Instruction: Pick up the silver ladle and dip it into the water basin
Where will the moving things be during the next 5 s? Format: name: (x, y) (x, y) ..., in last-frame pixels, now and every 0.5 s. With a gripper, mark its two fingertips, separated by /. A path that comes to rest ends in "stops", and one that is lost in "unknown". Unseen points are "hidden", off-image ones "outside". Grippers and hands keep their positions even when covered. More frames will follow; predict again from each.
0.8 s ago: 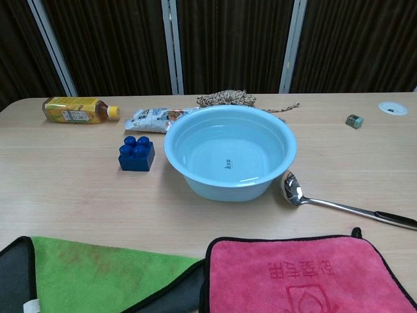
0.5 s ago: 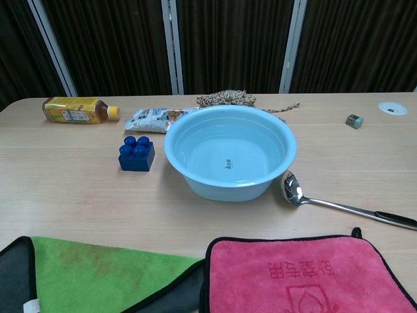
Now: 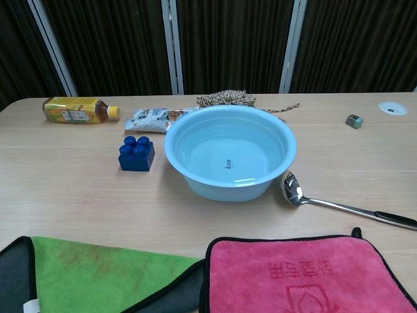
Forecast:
silver ladle with black handle: (343, 205) (343, 205) (343, 205) (343, 205) (343, 205) (343, 205) (343, 205) (341, 210) (338, 210) (340, 203) (363, 175)
robot gripper with orange fingertips: outside outside (390, 179)/(409, 207) (365, 189)/(381, 215) (344, 198)/(359, 221) (349, 200)/(363, 222) (351, 202)/(363, 220) (352, 206)/(358, 215) (357, 203)/(360, 207) (369, 192)/(371, 198) (398, 162)/(401, 169)

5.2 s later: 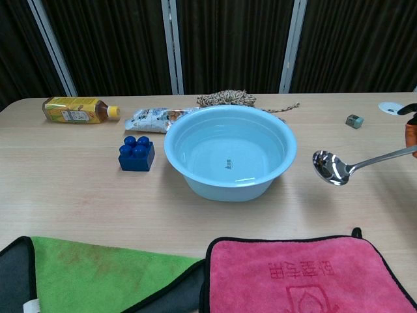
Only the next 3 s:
silver ladle with black handle: (373, 160) (376, 139) (347, 132) (298, 140) (269, 144) (257, 157) (252, 147)
robot gripper with orange fingertips: (412, 147)/(415, 154) (416, 125)/(416, 131) (379, 117)/(382, 124) (324, 123)/(328, 130) (289, 130)/(293, 136) (275, 149)/(279, 156) (271, 136)/(275, 143)

